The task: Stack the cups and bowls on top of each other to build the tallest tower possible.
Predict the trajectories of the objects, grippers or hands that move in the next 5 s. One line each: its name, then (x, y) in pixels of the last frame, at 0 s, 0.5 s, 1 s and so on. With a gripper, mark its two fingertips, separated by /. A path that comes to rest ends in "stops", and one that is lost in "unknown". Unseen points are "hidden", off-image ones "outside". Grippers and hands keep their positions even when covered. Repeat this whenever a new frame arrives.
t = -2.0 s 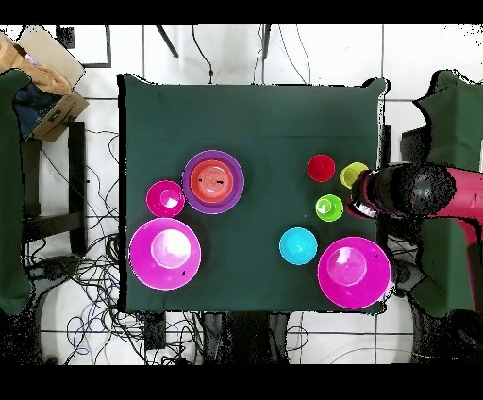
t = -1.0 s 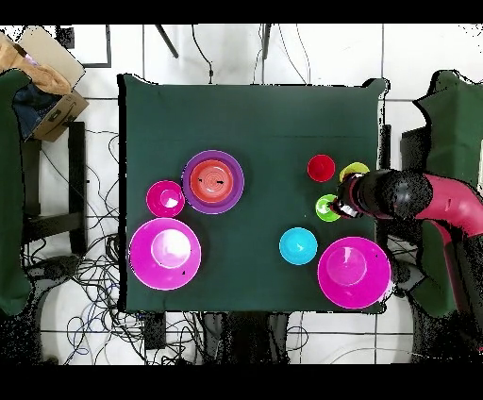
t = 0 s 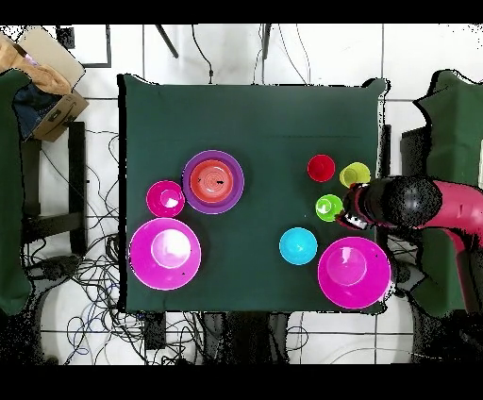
gripper: (339, 215)/(345, 201) (367, 230)/(374, 216) (382, 247)/(388, 234) (356, 263)/(362, 249) (328, 264)/(333, 250) (338, 261)/(345, 249) (344, 264)/(352, 253) (340, 262)/(348, 251) (344, 256)/(350, 245) (341, 254)/(347, 243) (351, 261)/(356, 248)

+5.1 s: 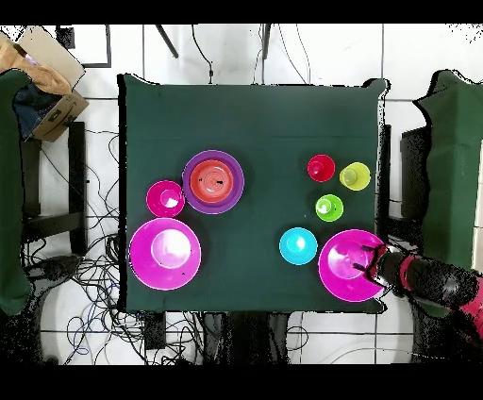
gripper: (354, 263)/(359, 250) (366, 262)/(371, 247) (359, 268)/(365, 252) (348, 276)/(354, 261) (346, 283)/(352, 269) (327, 278)/(333, 264) (312, 275)/(317, 262) (311, 281)/(317, 267) (309, 281)/(315, 268) (310, 285)/(317, 272) (316, 284)/(322, 272)

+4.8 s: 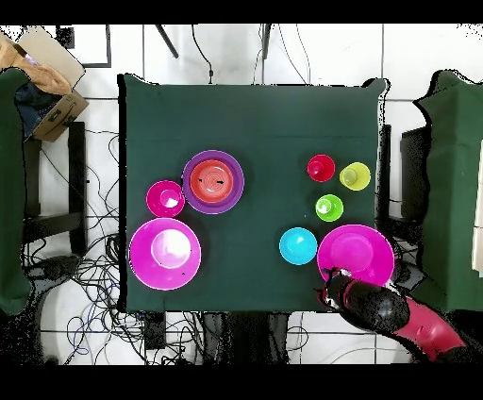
large magenta bowl: (355, 260) (358, 256) (358, 256) (358, 256) (356, 259) (351, 258) (349, 251) (355, 248) (366, 238) (386, 230) (388, 219)
gripper: (314, 285)/(321, 272) (320, 284)/(327, 271) (327, 283)/(334, 270) (325, 280)/(332, 268) (315, 277)/(322, 265) (315, 274)/(319, 267) (315, 273)/(318, 266) (326, 269)/(328, 266) (354, 262)/(354, 262) (373, 260)/(373, 260) (365, 250)/(365, 250)

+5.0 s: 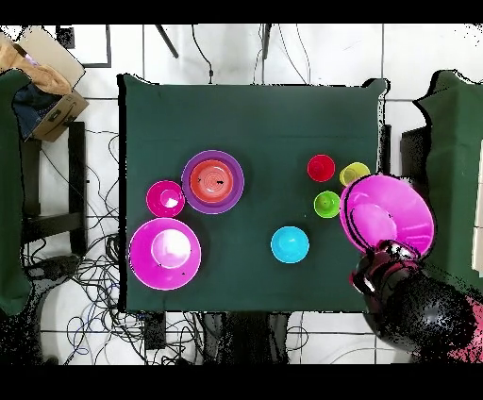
large magenta bowl: (388, 219) (332, 213) (288, 226) (288, 229) (260, 223) (259, 222) (263, 216) (259, 203) (241, 185) (233, 176) (239, 169)
gripper: (368, 251)/(368, 251) (309, 247)/(309, 247) (265, 254)/(265, 254) (261, 255)/(261, 255) (237, 246)/(237, 246) (234, 242)/(234, 242) (238, 237)/(238, 237) (232, 225)/(232, 225) (211, 194)/(211, 194) (206, 186)/(206, 186) (214, 178)/(214, 178)

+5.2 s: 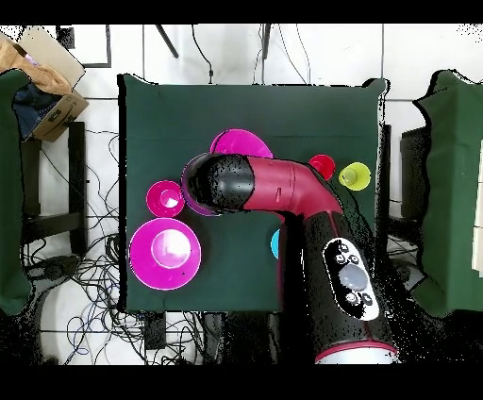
large magenta bowl: (242, 166) (266, 157) (266, 158) (265, 158) (266, 158) (266, 158) (266, 158) (266, 158) (266, 158) (266, 157) (274, 157)
gripper: (216, 177)/(216, 177) (205, 181)/(221, 174) (197, 183)/(213, 175) (209, 182)/(224, 175) (263, 188)/(278, 183) (282, 198)/(296, 193) (268, 195)/(282, 189) (261, 190)/(274, 184) (260, 192)/(273, 184) (259, 188)/(272, 180) (262, 185)/(263, 185)

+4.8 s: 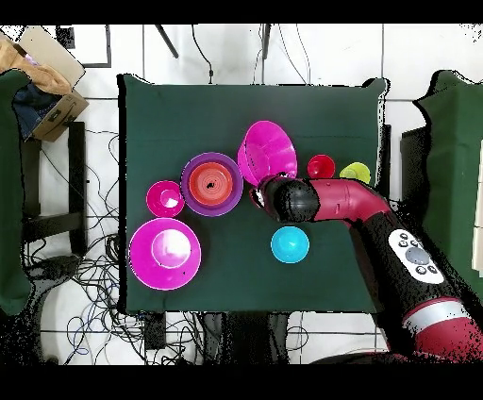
large magenta bowl: (267, 156) (280, 159) (276, 160) (256, 155) (242, 147) (245, 148) (248, 152) (243, 155) (242, 158) (241, 160) (238, 163)
gripper: (260, 187)/(269, 181) (263, 185)/(263, 185) (259, 182)/(259, 182) (238, 183)/(238, 183) (223, 177)/(223, 177) (226, 177)/(226, 177) (231, 181)/(231, 181) (224, 186)/(224, 186) (220, 188)/(220, 188) (219, 189)/(219, 189) (214, 191)/(214, 191)

